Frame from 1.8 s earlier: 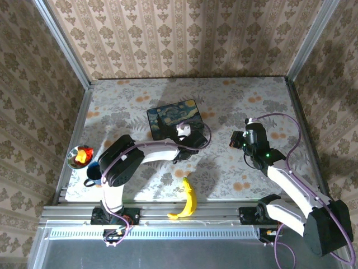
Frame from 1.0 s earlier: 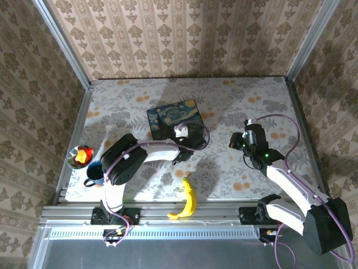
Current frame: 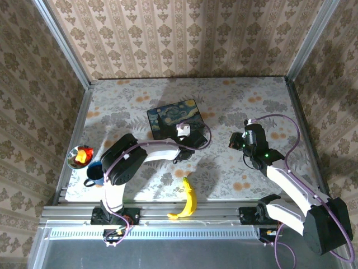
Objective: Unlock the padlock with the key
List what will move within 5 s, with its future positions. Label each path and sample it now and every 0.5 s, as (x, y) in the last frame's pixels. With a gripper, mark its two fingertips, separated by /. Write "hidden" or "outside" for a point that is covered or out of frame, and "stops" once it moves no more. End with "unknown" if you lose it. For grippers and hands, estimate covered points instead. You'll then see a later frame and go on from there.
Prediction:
Starry Night patterned box: (176, 120) (180, 121) (182, 122) stops
robot's left gripper: (180, 142)/(184, 142) (186, 145)/(191, 145) (187, 146)/(196, 146) (182, 149)/(196, 150) (183, 150)/(195, 151) (183, 148)/(194, 147) (184, 150)/(192, 148) (186, 149)/(191, 149) (187, 149)/(192, 148) (192, 147)/(197, 146) (193, 146)/(198, 145)
robot's right gripper: (233, 136)/(233, 136) (233, 136)/(233, 136) (233, 136)/(233, 136) (233, 136)/(233, 136) (233, 136)/(233, 136) (233, 139)/(233, 139) (232, 138)/(232, 138) (232, 139)/(232, 139) (225, 155)/(225, 155) (219, 162)/(219, 162) (213, 167)/(213, 167)

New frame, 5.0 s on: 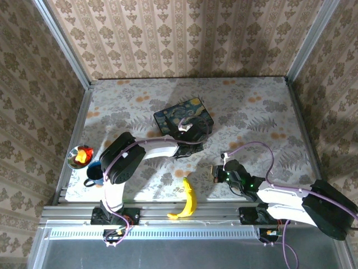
small metal key: (211, 169) (205, 164) (201, 161) (199, 158) (200, 156) (202, 154) (204, 153) stops
robot's right gripper: (213, 167)/(213, 167) (208, 162)/(208, 162) (204, 160)/(204, 160) (200, 156)/(200, 156) (203, 155)/(203, 155) (205, 154)/(205, 154) stops

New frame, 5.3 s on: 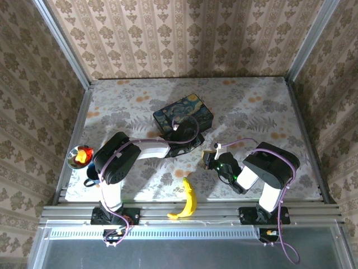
small metal key: (202, 151) (202, 151) (202, 150) (203, 148) (202, 146) (202, 145) (202, 144) stops
robot's right gripper: (205, 152)/(205, 152) (205, 152)/(205, 152) (205, 150)/(205, 150) (205, 148)/(205, 148) (205, 147)/(205, 147) (204, 146)/(204, 146) (204, 145)/(204, 145) (204, 145)/(204, 145) (204, 145)/(204, 145) (204, 144)/(204, 144) (202, 142)/(202, 142)

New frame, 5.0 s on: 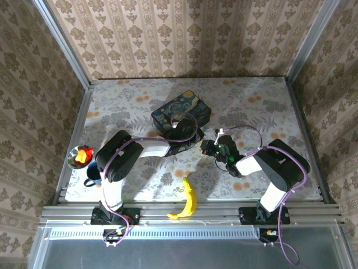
robot's right gripper: (202, 142)/(202, 142) (201, 141)/(202, 141) (203, 142)/(208, 144) (210, 142)/(213, 142) (209, 148)/(212, 148) (208, 149)/(210, 149) (207, 148)/(210, 149) (207, 146)/(209, 146) (204, 142)/(206, 142) (203, 141)/(203, 141) (203, 140)/(203, 140)

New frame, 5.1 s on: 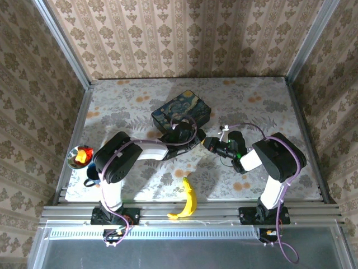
small brass padlock: hidden hidden (197, 132) (197, 132) (194, 133) (191, 133) (189, 133) stops
small metal key: (202, 140) (201, 139) (201, 137) (201, 136) (199, 138) (195, 139) hidden hidden hidden hidden (192, 139)
robot's left gripper: (199, 140)/(204, 135) (198, 139)/(202, 135) (199, 136)/(200, 135) (199, 135)/(199, 135) (196, 139)/(196, 138) (194, 142)/(194, 141) (193, 142)/(193, 142) (192, 142)/(192, 142) stops
robot's right gripper: (202, 140)/(202, 140) (202, 139)/(202, 139) (203, 138)/(203, 138) (204, 134)/(207, 135) (207, 142)/(211, 142) (196, 149)/(200, 147) (195, 150)/(201, 146) (195, 150)/(201, 145) (194, 146)/(199, 142) (194, 145)/(194, 145) (195, 146)/(195, 146)

